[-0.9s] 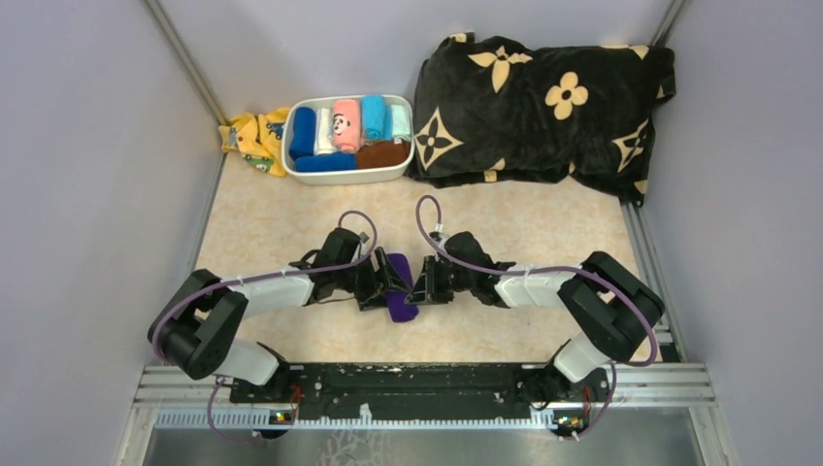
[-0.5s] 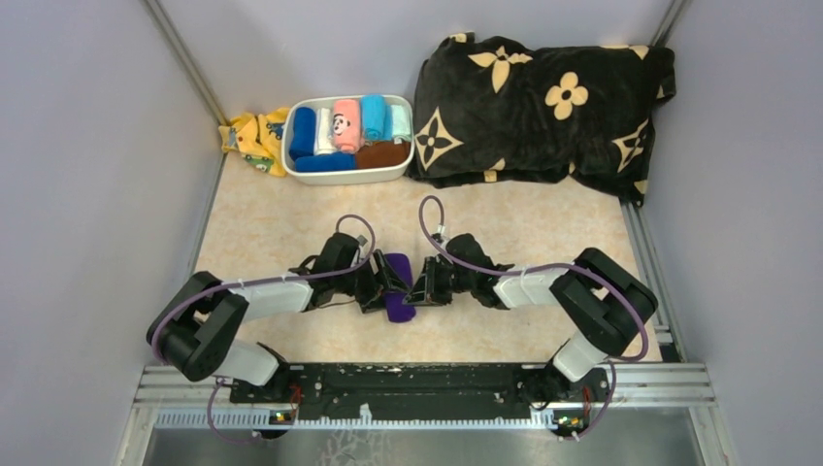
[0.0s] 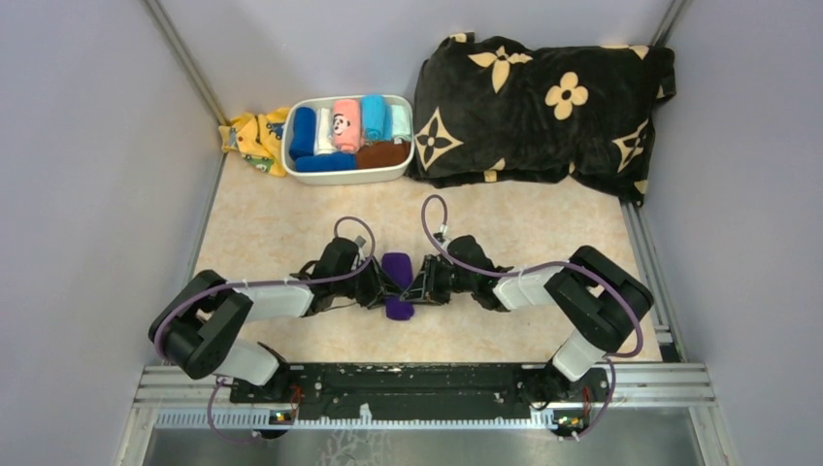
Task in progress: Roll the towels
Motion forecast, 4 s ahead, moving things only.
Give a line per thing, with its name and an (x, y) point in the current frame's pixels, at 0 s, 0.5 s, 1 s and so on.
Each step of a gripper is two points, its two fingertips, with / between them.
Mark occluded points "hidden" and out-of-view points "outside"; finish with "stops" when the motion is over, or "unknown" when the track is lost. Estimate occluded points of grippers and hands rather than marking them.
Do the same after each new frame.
purple rolled towel: (399, 286) (373, 240) (327, 151) (316, 128) stops
robot's left gripper: (399, 298)/(405, 293) (375, 251)/(380, 247) (325, 156)/(330, 154) (320, 138)/(325, 135) (314, 139)/(326, 134) (309, 141)/(327, 132) (282, 141)/(305, 132) (250, 179)/(285, 170) (240, 191)/(277, 182)
robot's right gripper: (401, 297)/(405, 299) (405, 270)/(425, 269) (434, 271)/(464, 264) (439, 268)/(469, 259) (441, 270)/(471, 261) (443, 267)/(475, 259) (470, 229)/(509, 226) (548, 201)/(592, 212) (555, 205)/(600, 218)

